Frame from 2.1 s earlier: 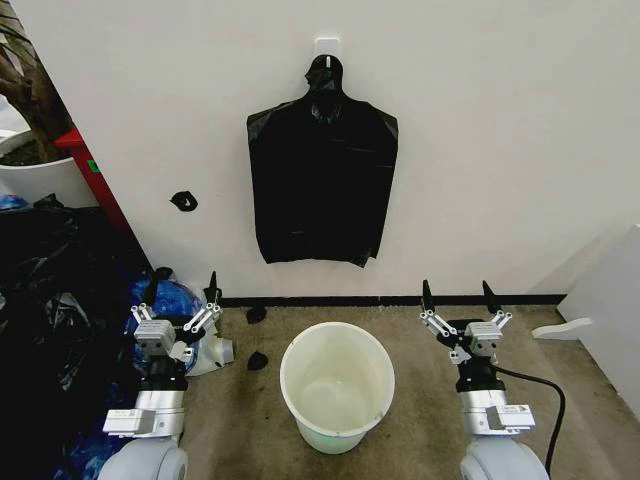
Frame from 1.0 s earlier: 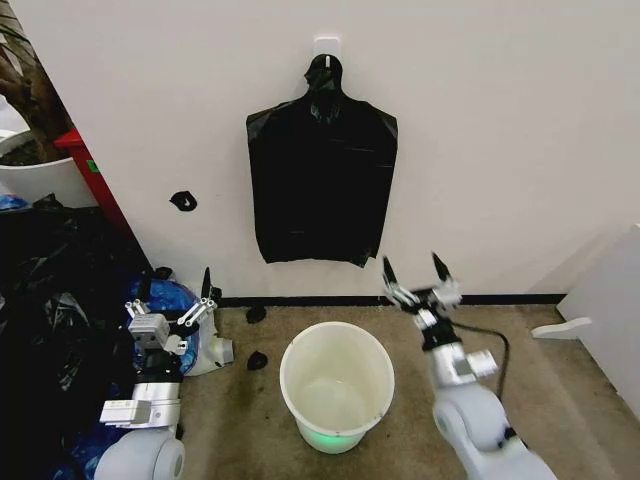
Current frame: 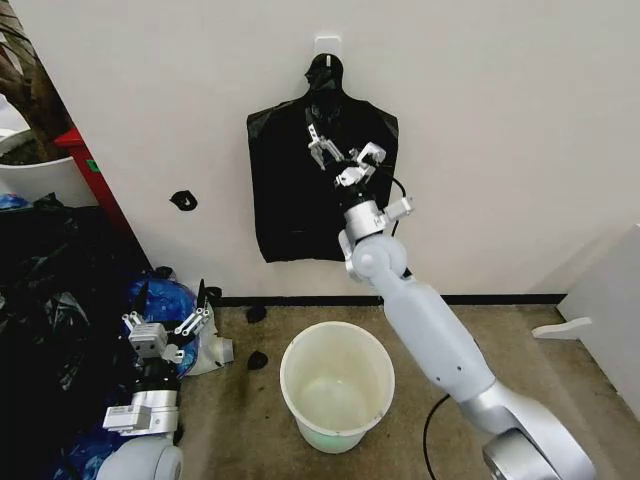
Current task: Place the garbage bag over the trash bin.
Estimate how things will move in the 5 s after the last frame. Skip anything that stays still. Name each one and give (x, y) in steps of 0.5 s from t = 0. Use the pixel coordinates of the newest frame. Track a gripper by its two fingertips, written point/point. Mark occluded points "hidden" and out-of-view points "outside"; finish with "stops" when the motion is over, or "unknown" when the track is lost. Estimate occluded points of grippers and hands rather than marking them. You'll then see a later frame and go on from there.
black garbage bag: (322, 177) (322, 177) (322, 177) (322, 177) (323, 178) (324, 186) (325, 194) (327, 201) (335, 200) (339, 198) (325, 187)
robot's right gripper: (336, 121)/(311, 111) (335, 113)/(314, 100) (336, 126)/(316, 114) (328, 96)/(320, 91) (327, 104)/(327, 104) (309, 200)/(309, 200) (300, 281)/(300, 281) (294, 307)/(294, 307) (311, 294)/(305, 302) (356, 291)/(331, 313) (372, 298)/(336, 306)

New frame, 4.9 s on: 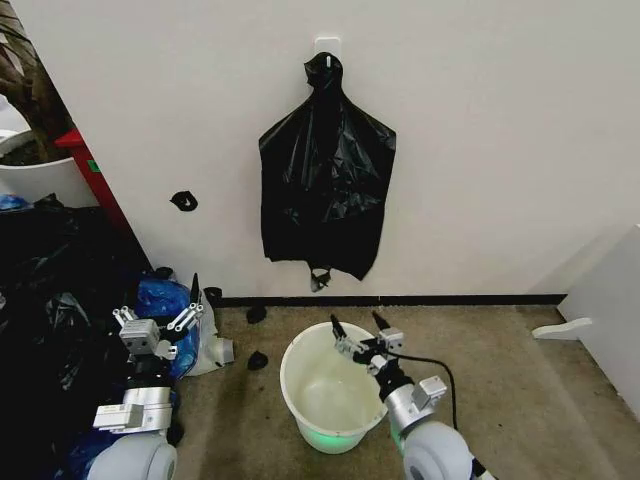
robot's left gripper: (139, 279)/(193, 277) (142, 281)/(194, 279) (144, 282)/(195, 279) (143, 283)/(193, 279) (140, 283)/(191, 279) (141, 283)/(192, 279) (144, 285)/(195, 282) (141, 284)/(192, 281) (142, 284)/(193, 280) (142, 283)/(193, 280) (150, 247)/(200, 248)
robot's right gripper: (366, 314)/(332, 319) (381, 242)/(342, 269) (369, 214)/(340, 239) (359, 204)/(337, 229) (365, 190)/(346, 217) (391, 173)/(369, 186) (424, 174)/(385, 191) (371, 205)/(348, 225) (368, 201)/(352, 217) (370, 201)/(362, 209) (353, 199)/(353, 199)

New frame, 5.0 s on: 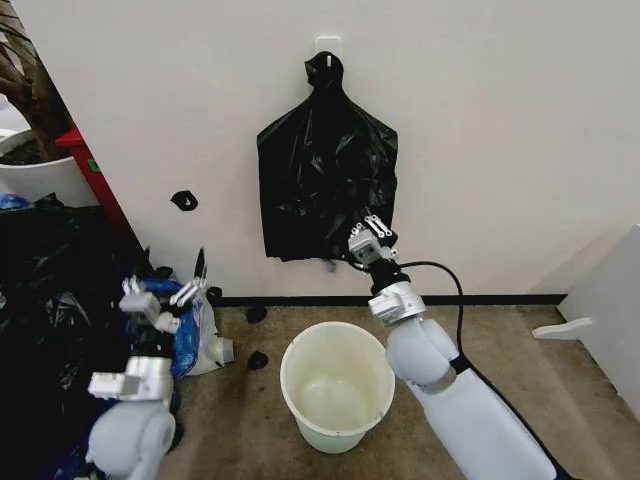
black garbage bag: (327, 181) (324, 187) (321, 189) (323, 188) (323, 187) (320, 190) (316, 205) (326, 252) (333, 261) (339, 262) (342, 273)
robot's left gripper: (150, 247)/(200, 248) (219, 182)/(258, 221) (270, 171)/(291, 216) (298, 189)/(305, 219) (280, 180)/(286, 186) (244, 171)/(244, 171) (227, 213)/(227, 214) (233, 205)/(234, 205) (253, 206)/(254, 206) (256, 188)/(257, 188) (268, 213)/(268, 213)
robot's right gripper: (353, 199)/(353, 199) (318, 192)/(318, 192) (320, 195)/(320, 195) (330, 196)/(330, 196) (333, 194)/(332, 194) (352, 193)/(352, 193) (357, 259)/(357, 259) (397, 226)/(397, 226) (424, 215)/(423, 215) (444, 198)/(444, 198) (431, 213)/(431, 213)

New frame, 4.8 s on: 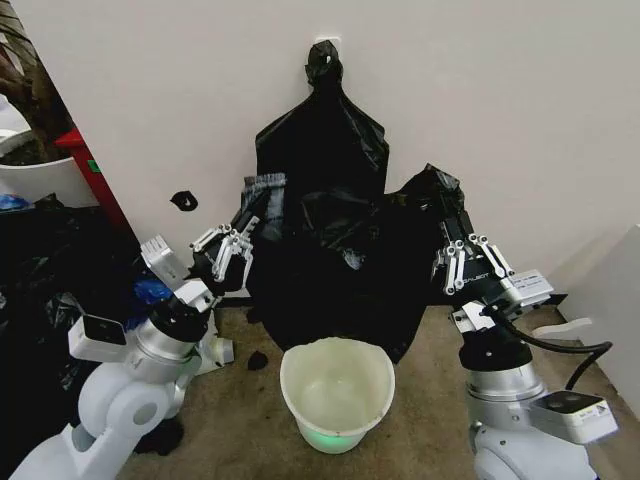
black garbage bag: (342, 262) (343, 290) (339, 299) (339, 306) (333, 315) (325, 324) (326, 331) (330, 342) (334, 357) (339, 373) (342, 384)
robot's left gripper: (260, 196)/(261, 196) (282, 241)/(282, 241) (292, 259)/(292, 259) (285, 244)/(285, 244) (292, 257)/(292, 257) (300, 284)/(300, 284) (298, 283)/(298, 283) (311, 307)/(311, 307) (304, 310)/(304, 311) (291, 347)/(291, 348) (271, 374)/(271, 374)
robot's right gripper: (445, 198)/(445, 198) (419, 230)/(419, 230) (403, 253)/(402, 253) (417, 240)/(417, 240) (385, 272)/(385, 272) (345, 299)/(345, 299) (350, 281)/(350, 281) (344, 300)/(343, 300) (375, 330)/(375, 330) (373, 409)/(373, 409) (393, 447)/(393, 447)

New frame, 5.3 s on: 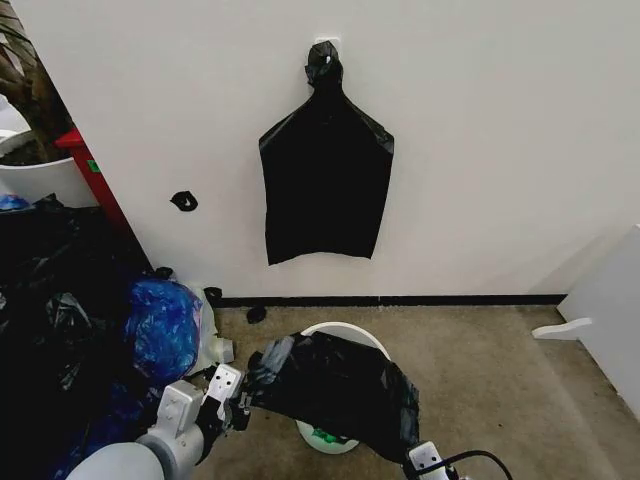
black garbage bag: (338, 390) (333, 398) (334, 406) (335, 410) (334, 411) (333, 413) (327, 416) (321, 415) (322, 407) (328, 397) (334, 388)
robot's left gripper: (259, 380)/(259, 380) (246, 411)/(246, 411) (252, 414)/(252, 414) (251, 420)/(252, 420) (251, 416)/(253, 417) (211, 427)/(237, 437) (172, 444)/(220, 455) (168, 469)/(218, 478) (182, 417)/(227, 434) (252, 394)/(291, 419) (280, 394)/(310, 439)
robot's right gripper: (398, 447)/(398, 447) (395, 455)/(395, 455) (396, 461)/(396, 461) (394, 439)/(394, 439) (395, 431)/(389, 436) (406, 443)/(375, 464) (441, 471)/outside (437, 431)/(392, 453) (437, 409)/(392, 431) (433, 414)/(387, 433) (431, 408)/(383, 425)

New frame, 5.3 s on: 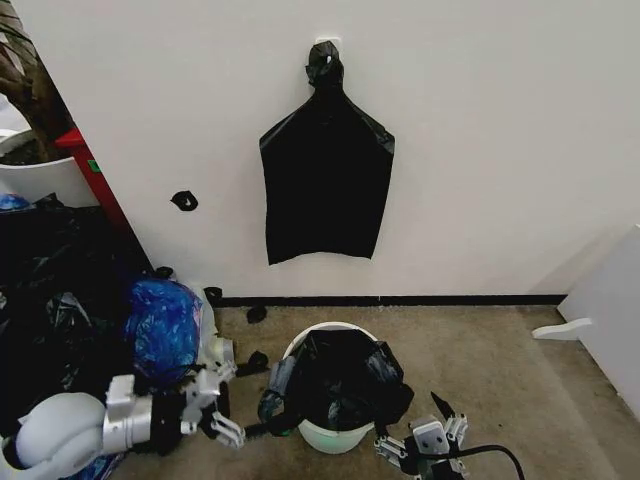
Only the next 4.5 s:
black garbage bag: (337, 382) (336, 382) (334, 380) (335, 380) (336, 380) (336, 381) (331, 401) (329, 409) (325, 407) (322, 412)
robot's left gripper: (271, 376)/(282, 427) (264, 343)/(293, 368) (233, 384)/(274, 396) (242, 381)/(281, 382) (261, 387)/(278, 385) (256, 374)/(256, 374) (233, 392)/(233, 392) (240, 418)/(240, 418) (233, 402)/(233, 402) (240, 397)/(254, 408)
robot's right gripper: (426, 394)/(377, 411) (423, 376)/(375, 390) (422, 377)/(380, 388) (404, 371)/(390, 374) (398, 387)/(398, 387) (410, 409)/(410, 409) (411, 430)/(411, 430) (407, 428)/(407, 428) (401, 410)/(393, 417) (407, 408)/(381, 432)

